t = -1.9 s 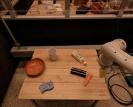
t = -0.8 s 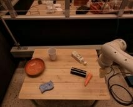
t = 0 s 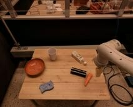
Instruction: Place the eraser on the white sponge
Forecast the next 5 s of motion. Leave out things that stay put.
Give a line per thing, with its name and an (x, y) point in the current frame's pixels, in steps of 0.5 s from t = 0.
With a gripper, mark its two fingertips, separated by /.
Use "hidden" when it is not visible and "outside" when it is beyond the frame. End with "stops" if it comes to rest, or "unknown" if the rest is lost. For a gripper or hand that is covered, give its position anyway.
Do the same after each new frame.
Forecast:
robot's right gripper: (98, 76)/(94, 62) (96, 76)/(92, 62) (94, 76)/(90, 62) (92, 76)/(87, 62) (90, 76)/(85, 63) (89, 76)/(83, 63) (88, 76)/(81, 63) (87, 76)/(80, 64) (86, 76)/(79, 64) (85, 77)/(78, 65) (84, 77)/(77, 65)

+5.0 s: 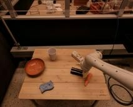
black striped eraser: (79, 72) (79, 72) (79, 72) (79, 72) (79, 72) (79, 72) (79, 73) (78, 74) (77, 74) (76, 75) (74, 76)
robot's right gripper: (84, 77)/(77, 65) (84, 78)/(77, 66) (85, 78)/(78, 67) (85, 79)/(78, 67) (84, 78)/(79, 69) (83, 76)/(80, 72) (82, 74)/(81, 73) (82, 74)/(81, 73) (81, 74)/(80, 73) (80, 76)/(78, 72) (79, 77)/(76, 73)

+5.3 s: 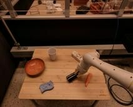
black striped eraser: (73, 76) (72, 77) (70, 78) (68, 79) (67, 80) (67, 82) stops
robot's right gripper: (78, 76)/(77, 74) (76, 76)/(74, 74) (76, 78)/(72, 74) (74, 78)/(70, 75) (73, 80)/(67, 75) (72, 81)/(64, 75) (73, 83)/(62, 76) (73, 83)/(61, 76) (73, 84)/(61, 77) stops

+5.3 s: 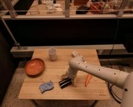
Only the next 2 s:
black striped eraser: (67, 82) (67, 82) (66, 82) (65, 82) (64, 82)
robot's right gripper: (73, 85)/(62, 78) (72, 85)/(63, 79) (69, 83)/(66, 81) (67, 81)/(66, 80) (66, 81)/(64, 79)

